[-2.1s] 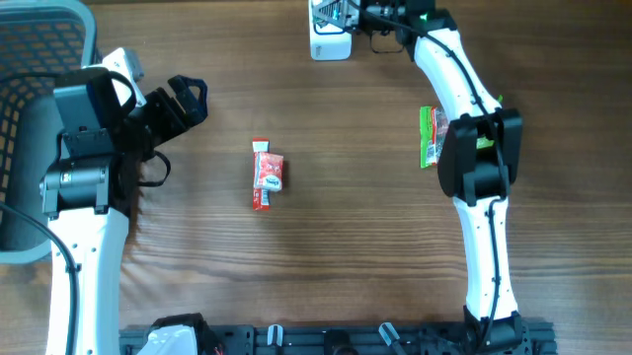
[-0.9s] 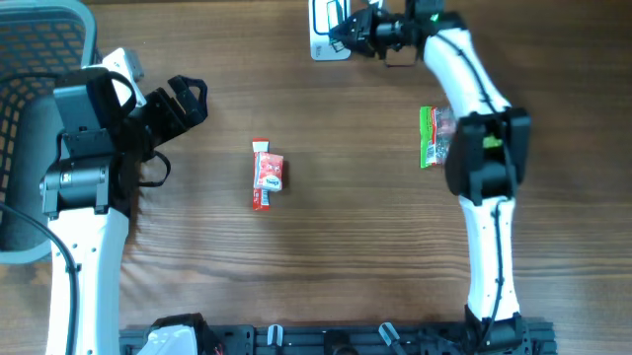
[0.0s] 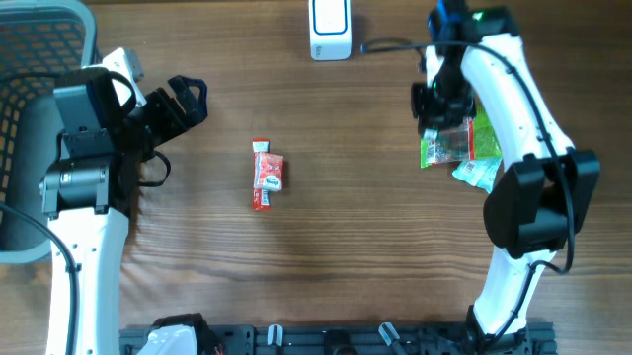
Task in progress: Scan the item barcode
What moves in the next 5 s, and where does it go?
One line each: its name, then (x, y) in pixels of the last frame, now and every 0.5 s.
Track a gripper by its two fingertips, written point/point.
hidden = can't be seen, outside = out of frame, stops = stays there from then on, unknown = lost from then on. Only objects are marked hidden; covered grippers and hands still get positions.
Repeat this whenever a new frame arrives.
small green and white box: (433, 123) (412, 161) stops
small red tissue pack: (269, 172) (269, 172) (269, 172) (269, 172) (276, 172) (306, 165) (346, 155) (352, 154) (360, 150) (379, 142) (368, 147)
robot's right gripper: (422, 134)/(432, 134) (416, 159)/(446, 157) (347, 113)/(391, 112) (269, 147)/(293, 144) (262, 171)/(283, 168) (330, 158)/(351, 157) (355, 140)/(383, 139) (363, 148)/(381, 151) (360, 160)/(364, 161) (385, 153)/(388, 153) (372, 156)/(375, 155)

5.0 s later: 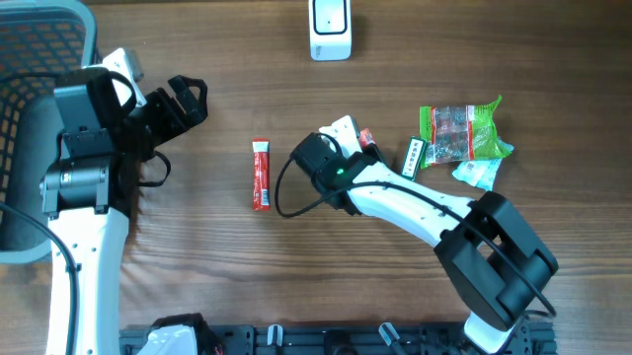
robot's right gripper: (372, 156)/(375, 155) (370, 161)/(373, 159) (369, 162)/(379, 156) (355, 167)/(381, 151) (366, 147)/(396, 140) (356, 153)/(383, 146) (366, 158)/(375, 155) (362, 160)/(379, 155) (334, 133)/(362, 124) (258, 160)/(271, 157) (250, 156)/(251, 156)

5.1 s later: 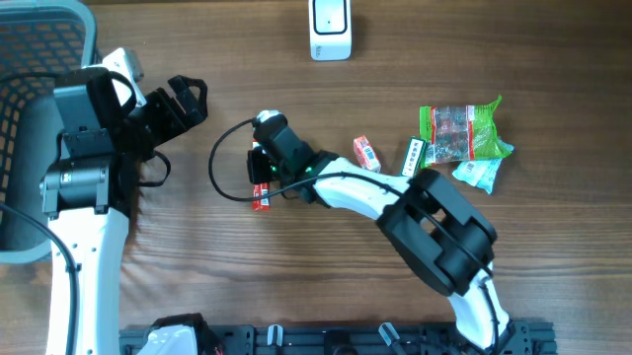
long red stick sachet: (261, 175) (272, 178) (282, 173) (283, 166) (283, 163) (283, 163) (283, 163) (287, 167) (298, 178) (309, 183) (310, 178)
robot's right gripper: (252, 160)/(253, 160) (258, 193)/(259, 193) (311, 197)/(312, 197) (310, 188)/(311, 188) (308, 148)/(310, 148) (293, 117)/(293, 117) (255, 134)/(256, 134) (264, 163)/(264, 162) (303, 182)/(306, 181) (298, 172)/(329, 175) (301, 183)/(310, 184)

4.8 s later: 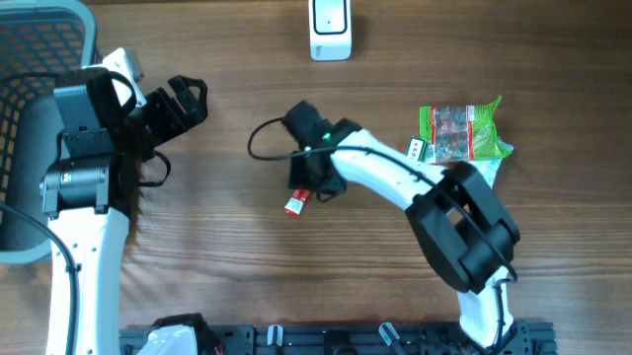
long red stick sachet: (309, 183) (311, 169) (311, 165) (311, 164) (311, 164) (311, 164) (313, 137) (325, 118) (343, 108) (338, 169) (350, 117)
robot's right gripper: (296, 183)/(315, 186) (308, 164)/(317, 164) (299, 157)/(319, 151) (313, 178)/(325, 177) (310, 180)/(320, 180) (313, 180)/(313, 180) (321, 156)/(322, 156) (353, 152)/(355, 152) (369, 138)/(370, 137) (367, 183)/(367, 182) (376, 135)/(377, 134)

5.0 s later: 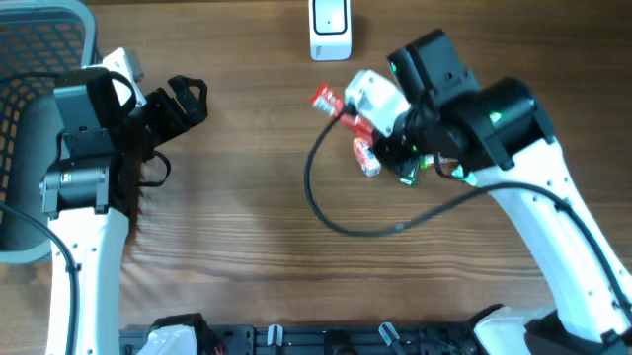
long red stick sachet: (350, 117) (343, 19) (350, 6) (351, 16) (355, 14) (391, 48) (435, 91) (449, 134) (424, 161) stops
robot's right gripper: (376, 135)/(377, 134) (357, 6)/(358, 5) outside (360, 29)/(361, 28) (367, 25)/(367, 24) (377, 33)/(378, 32) (448, 74)/(448, 74) (455, 137)/(456, 136) (432, 146)/(463, 144) (357, 146)/(387, 139) (350, 154)/(384, 144)

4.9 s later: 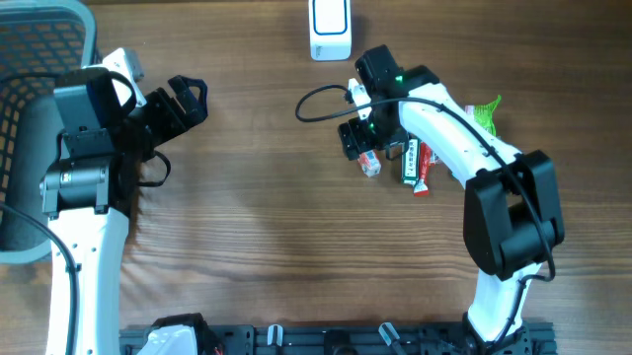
small red tissue pack: (366, 156) (358, 157) (350, 159) (343, 160) (346, 160) (345, 160) (338, 156) (330, 153) (324, 151) stops
robot's right gripper: (347, 151)/(381, 141) (357, 159)/(379, 155) (352, 159)/(374, 160) (333, 155)/(356, 154) (351, 163)/(351, 163) (340, 148)/(340, 148) (363, 141)/(363, 141) (363, 161)/(363, 161) (333, 146)/(334, 146) (327, 142)/(348, 149) (328, 150)/(339, 155)

